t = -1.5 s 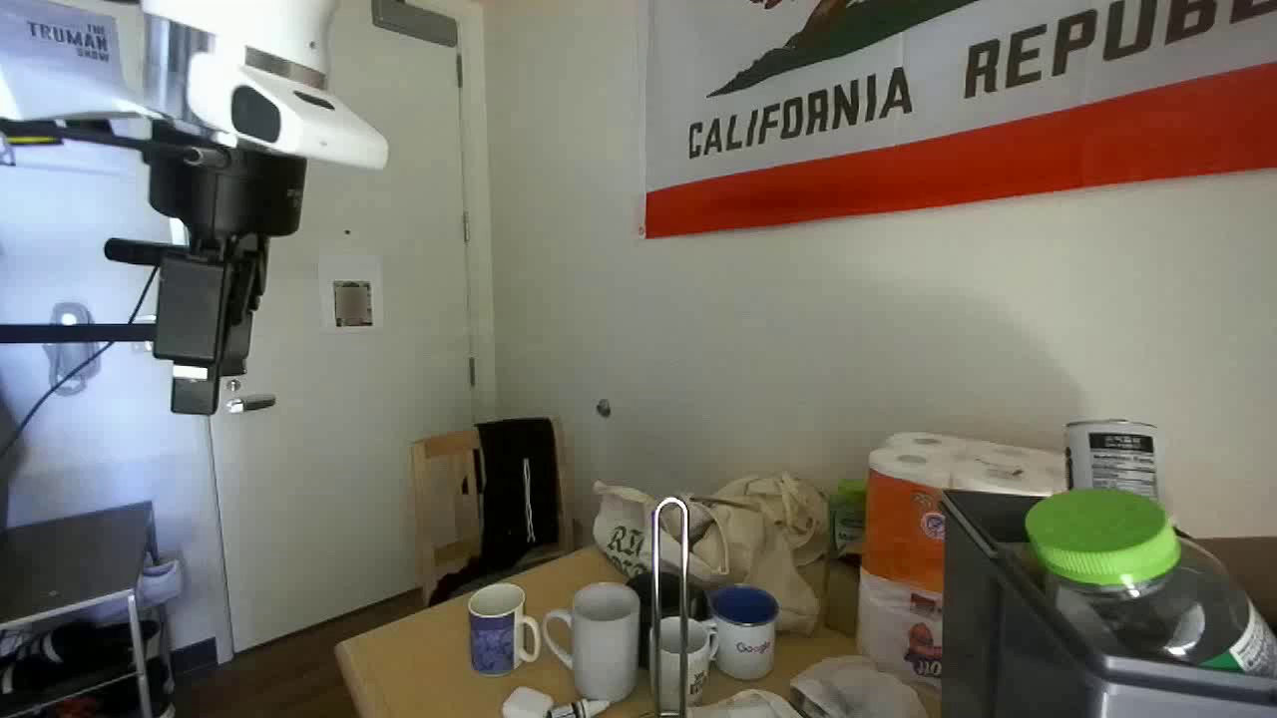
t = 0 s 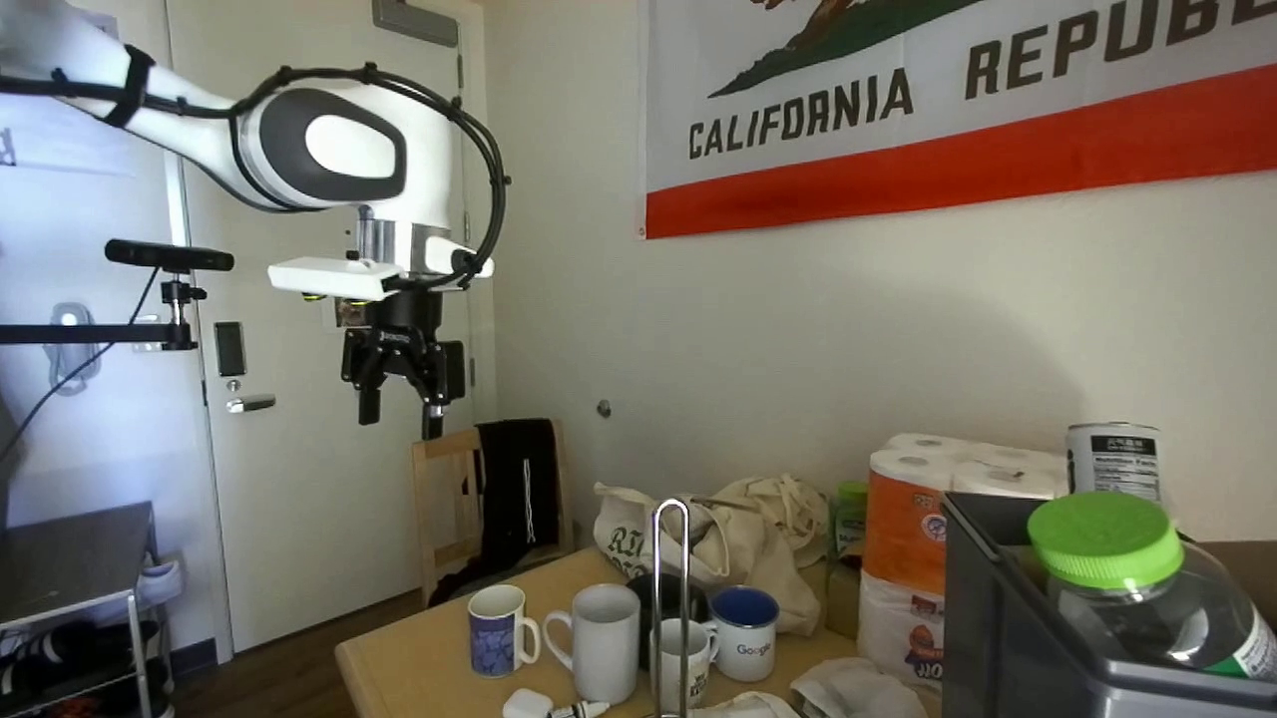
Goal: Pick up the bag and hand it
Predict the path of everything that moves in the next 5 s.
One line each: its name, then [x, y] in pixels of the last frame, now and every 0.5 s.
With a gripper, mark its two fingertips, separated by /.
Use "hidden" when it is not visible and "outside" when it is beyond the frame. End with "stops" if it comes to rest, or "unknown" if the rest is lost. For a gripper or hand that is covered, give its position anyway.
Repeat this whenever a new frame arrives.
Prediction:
gripper: [433, 435]/[375, 421] [432, 426]/[372, 415] [509, 429]/[443, 427] [614, 439]/[555, 452] [635, 448]/[587, 468] [632, 456]/[586, 477] [638, 479]/[592, 499] [656, 499]/[613, 522] [663, 463]/[625, 488] [664, 485]/[628, 512] [675, 505]/[641, 533]

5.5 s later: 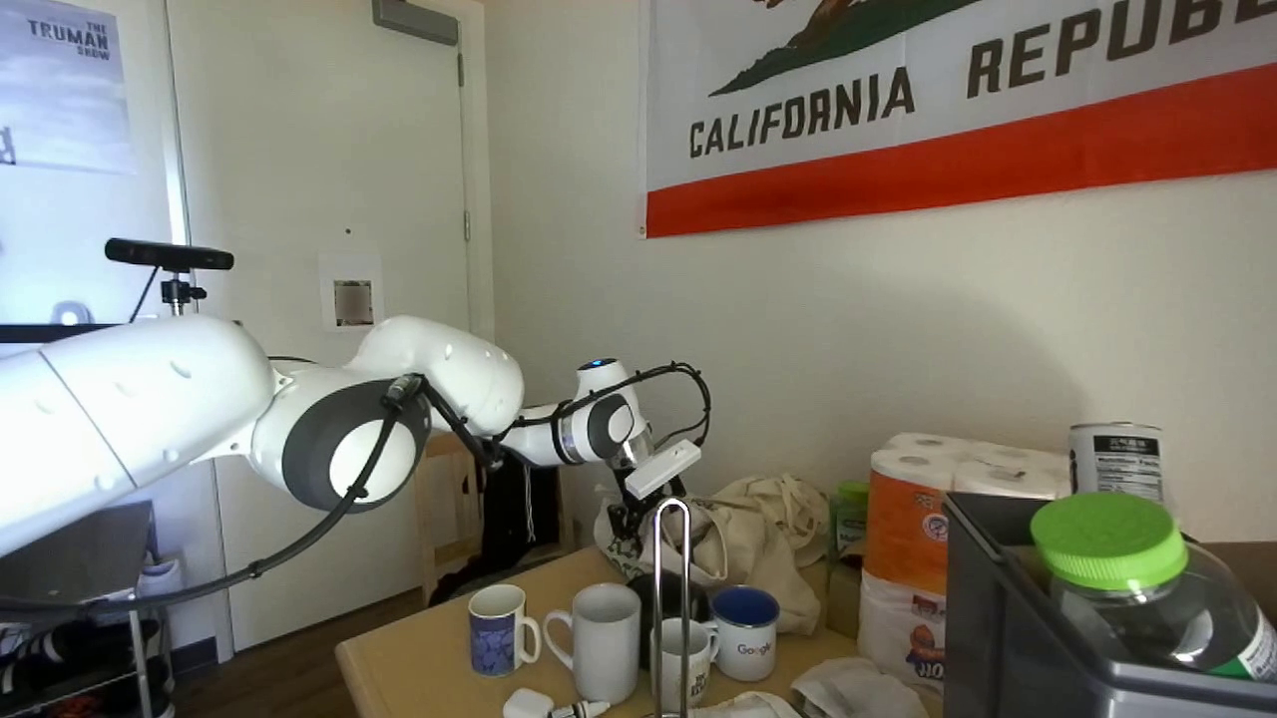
cream tote bag with green lettering: [704, 558] [704, 558] [704, 558] [702, 553] [701, 547] [693, 530] [673, 509] [659, 498] [643, 481] [642, 464] [631, 448]
gripper: [677, 520]/[643, 547] [673, 534]/[655, 549] [664, 544]/[661, 546] [658, 534]/[654, 536] [656, 512]/[653, 515] [656, 488]/[653, 490] [652, 459]/[649, 461] [651, 445]/[648, 447] [646, 426]/[643, 428] [644, 405]/[642, 407] [634, 388]/[631, 391]

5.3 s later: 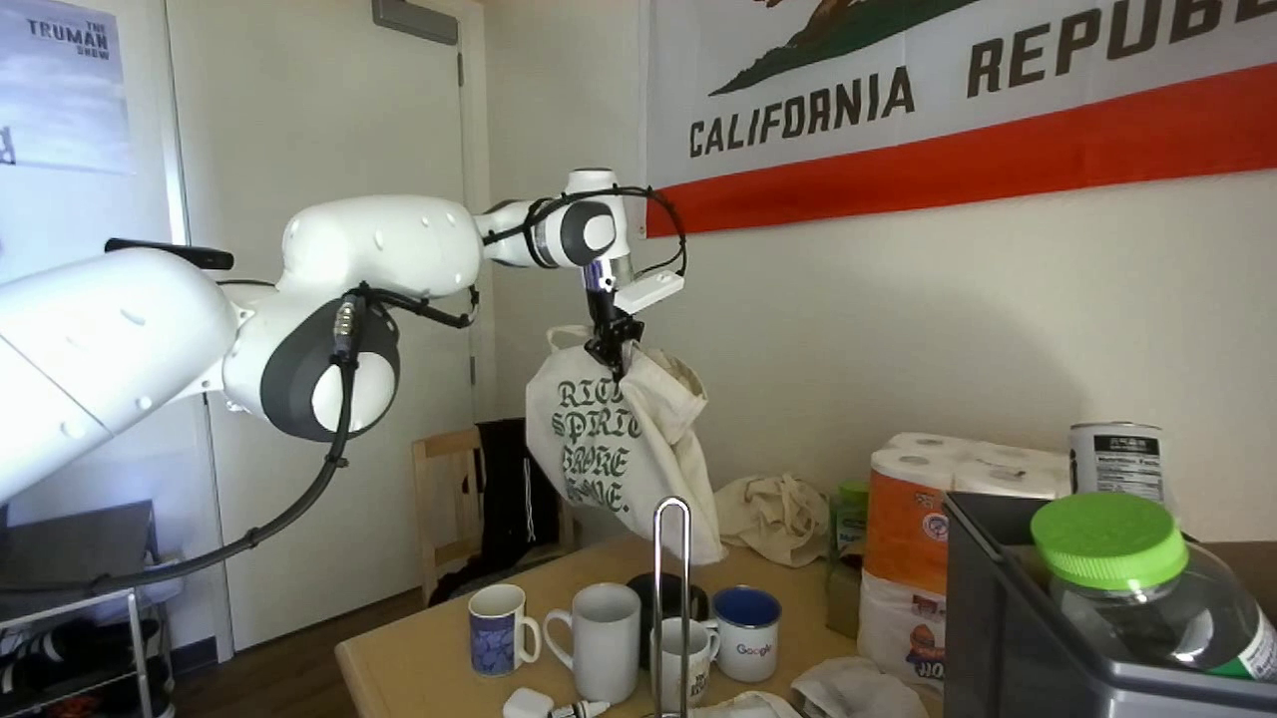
cream tote bag with green lettering: [623, 439] [609, 414] [607, 395] [607, 374] [614, 357] [632, 368] [653, 402] [671, 439] [654, 448] [635, 455] [579, 441]
gripper: [625, 379]/[622, 380] [611, 356]/[608, 358] [611, 333]/[608, 335] [608, 313]/[605, 314] [611, 294]/[608, 295] [632, 301]/[629, 303] [657, 339]/[654, 341] [675, 375]/[673, 378] [680, 404]/[677, 407] [640, 395]/[638, 398] [585, 386]/[584, 389]

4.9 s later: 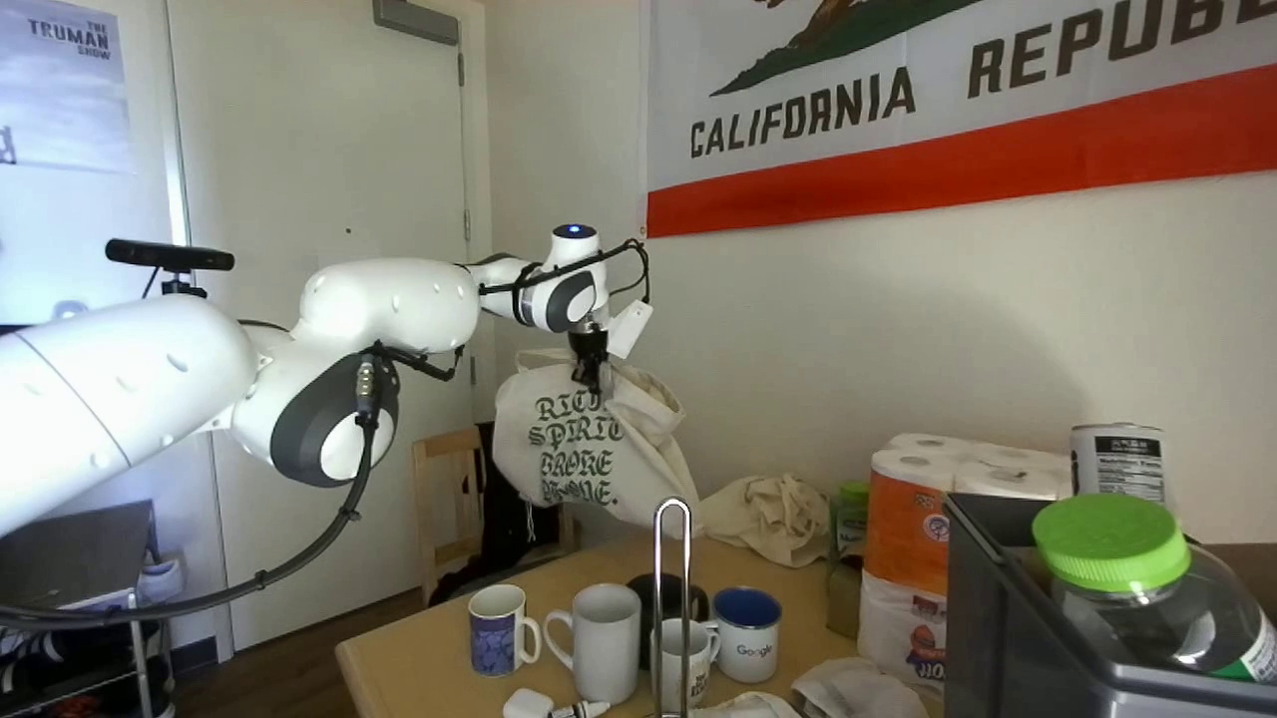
cream tote bag with green lettering: [593, 441] [542, 443] [495, 469] [480, 502] [474, 512] [471, 516] [473, 515] [471, 528] [470, 541] [428, 573] [361, 618]
gripper: [598, 387]/[597, 390] [548, 387]/[547, 390] [504, 416]/[504, 419] [489, 448]/[488, 451] [484, 455]/[484, 458] [478, 462]/[477, 465] [482, 460]/[482, 463] [496, 465]/[495, 468] [503, 476]/[501, 479] [522, 463]/[506, 477] [531, 453]/[501, 473]

